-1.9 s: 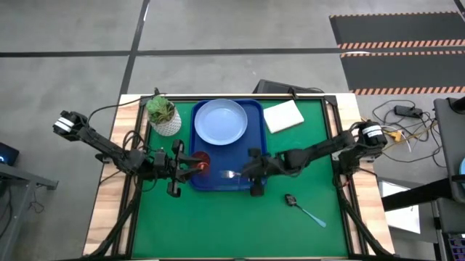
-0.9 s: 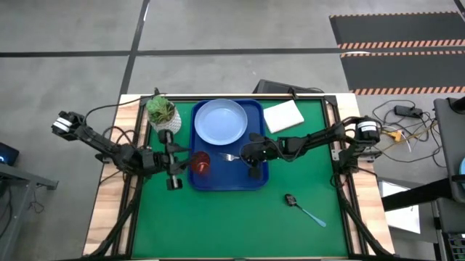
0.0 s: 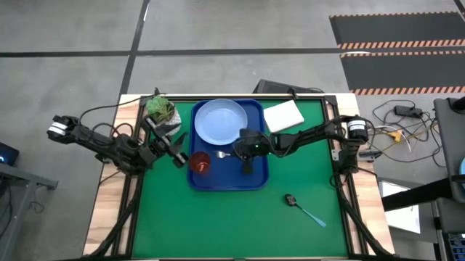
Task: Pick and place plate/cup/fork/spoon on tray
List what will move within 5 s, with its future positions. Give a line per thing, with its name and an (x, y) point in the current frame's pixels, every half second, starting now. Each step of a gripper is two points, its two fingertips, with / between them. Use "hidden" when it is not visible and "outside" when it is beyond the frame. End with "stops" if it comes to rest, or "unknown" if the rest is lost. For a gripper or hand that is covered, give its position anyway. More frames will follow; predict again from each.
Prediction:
left gripper: (182, 124)/(187, 132) (183, 124)/(189, 131) (183, 124)/(189, 131) (183, 124)/(189, 131) (183, 124)/(189, 131) (183, 124)/(189, 131) (183, 124)/(189, 131) (185, 126)/(191, 133) (196, 135)/(200, 143) (203, 148)/(205, 157) (205, 167)/(205, 175)
right gripper: (235, 154)/(235, 156) (234, 154)/(234, 156) (235, 152)/(235, 154) (237, 151)/(237, 155) (240, 150)/(240, 155) (244, 149)/(244, 155) (248, 149)/(248, 155) (249, 150)/(249, 156) (248, 155)/(249, 162) (247, 161)/(248, 169) (245, 170)/(248, 177)

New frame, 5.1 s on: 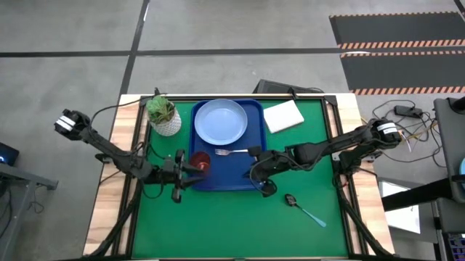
spoon with light blue handle: (304, 210) (304, 210) (304, 210) (304, 210) (304, 210) (300, 205) (282, 189) (252, 171) (239, 166) stops
right gripper: (245, 172)/(248, 178) (264, 179)/(266, 185) (283, 191)/(283, 197) (297, 203)/(294, 208) (300, 206)/(298, 208) (295, 200)/(294, 202) (275, 185)/(274, 187) (245, 170)/(245, 173) (234, 166)/(234, 168) stops

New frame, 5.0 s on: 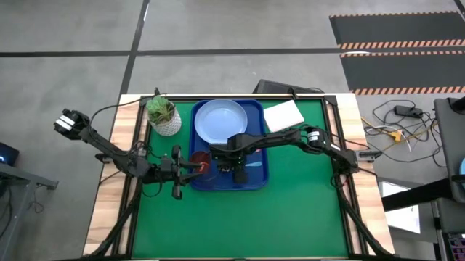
left gripper: (203, 165)/(203, 173) (190, 157)/(190, 166) (181, 154)/(181, 158) (178, 153)/(178, 154) (178, 153)/(178, 154) (179, 151)/(179, 153) (182, 149)/(182, 151) (196, 162)/(196, 163) (203, 169)/(203, 170) stops
right gripper: (233, 164)/(233, 170) (232, 164)/(232, 171) (247, 162)/(248, 166) (263, 159)/(264, 162) (276, 156)/(276, 158) (281, 151)/(281, 153) (275, 149)/(275, 150) (255, 150)/(255, 153) (241, 154)/(241, 159) (237, 161)/(237, 167) (237, 165)/(237, 168)

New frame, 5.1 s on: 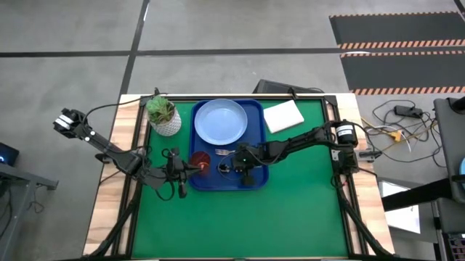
right gripper: (237, 166)/(237, 168) (238, 172)/(238, 174) (238, 170)/(238, 175) (238, 152)/(238, 157) (241, 147)/(241, 154) (242, 148)/(242, 154) (243, 151)/(243, 154) (244, 154)/(244, 157) (244, 157)/(244, 159) (244, 154)/(244, 157) (241, 140)/(241, 145)

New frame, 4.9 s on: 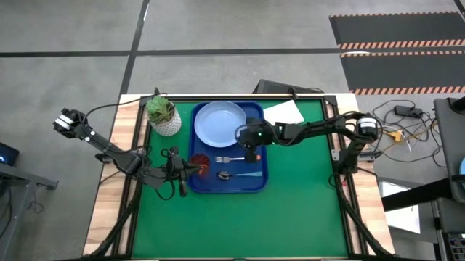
right gripper: (241, 141)/(241, 147) (238, 134)/(238, 138) (241, 130)/(241, 133) (242, 136)/(242, 138) (249, 139)/(249, 141) (252, 140)/(252, 142) (252, 141)/(252, 143) stops

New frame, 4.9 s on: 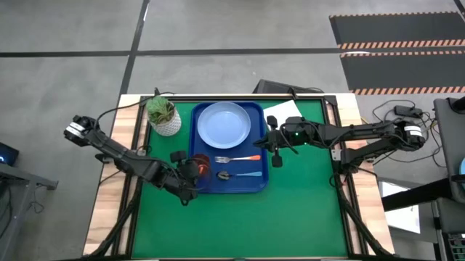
left gripper: (199, 164)/(203, 173) (199, 166)/(203, 174) (198, 167)/(201, 174) (196, 166)/(199, 174) (194, 166)/(197, 174) (190, 164)/(195, 172) (187, 161)/(193, 169) (188, 157)/(193, 165) (188, 153)/(193, 161) (186, 152)/(187, 159) (179, 157)/(179, 159)
right gripper: (253, 144)/(253, 145) (253, 144)/(253, 145) (253, 144)/(253, 145) (253, 144)/(253, 145) (253, 144)/(253, 145) (253, 144)/(253, 145) (254, 144)/(254, 146) (254, 146)/(254, 147) (257, 146)/(257, 148) (271, 146)/(271, 148) (286, 146)/(286, 148)

